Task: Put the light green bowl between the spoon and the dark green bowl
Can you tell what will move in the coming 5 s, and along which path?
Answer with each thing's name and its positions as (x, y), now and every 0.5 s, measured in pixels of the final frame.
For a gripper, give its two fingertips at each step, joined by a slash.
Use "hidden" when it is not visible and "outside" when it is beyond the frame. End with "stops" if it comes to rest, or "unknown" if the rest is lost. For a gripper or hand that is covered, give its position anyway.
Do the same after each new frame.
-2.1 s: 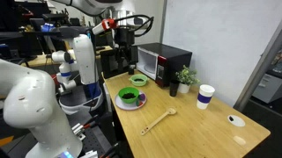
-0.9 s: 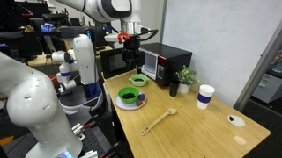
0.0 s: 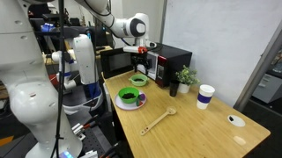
gripper: (147, 74)/(137, 72) (147, 77)/(138, 75) (148, 77)/(138, 75) (148, 77)/(138, 75) (148, 79)/(138, 76) (146, 82)/(137, 79) (147, 81)/(138, 79) (148, 82)/(140, 79) (148, 83)/(140, 81) (146, 84)/(142, 82) (144, 83)/(144, 83)

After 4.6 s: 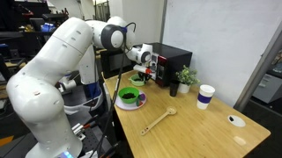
light green bowl: (138, 80) (137, 81) (134, 79) (132, 77) (132, 75) (133, 73) (137, 72) (142, 74) (145, 76) stops
gripper: (145, 84)/(143, 83) (144, 83)/(144, 83) (144, 82)/(143, 82) (140, 78)/(139, 78) (138, 76)/(137, 76) (140, 75)/(139, 75) (148, 75)/(147, 75) (153, 79)/(152, 78) (156, 83)/(155, 82) stops

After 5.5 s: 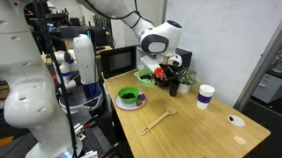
light green bowl: (147, 78) (154, 79) (157, 83) (158, 89) (157, 97) (154, 102) (153, 104) (154, 105) (155, 106) stops
gripper: (157, 85)/(156, 84) (164, 87)/(163, 86) (165, 91)/(164, 90) (166, 97)/(165, 96) (164, 106)/(164, 105) (161, 110)/(160, 109) (159, 111)/(159, 110) (161, 111)/(160, 111) (162, 113)/(161, 112) (163, 112)/(163, 111) (165, 113)/(162, 109)

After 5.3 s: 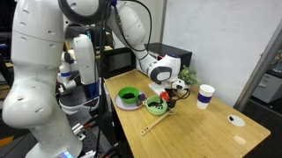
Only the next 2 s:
gripper: (168, 111)/(162, 105) (164, 103)/(155, 96) (149, 98)/(139, 92) (137, 89)/(126, 86) (136, 88)/(125, 86)

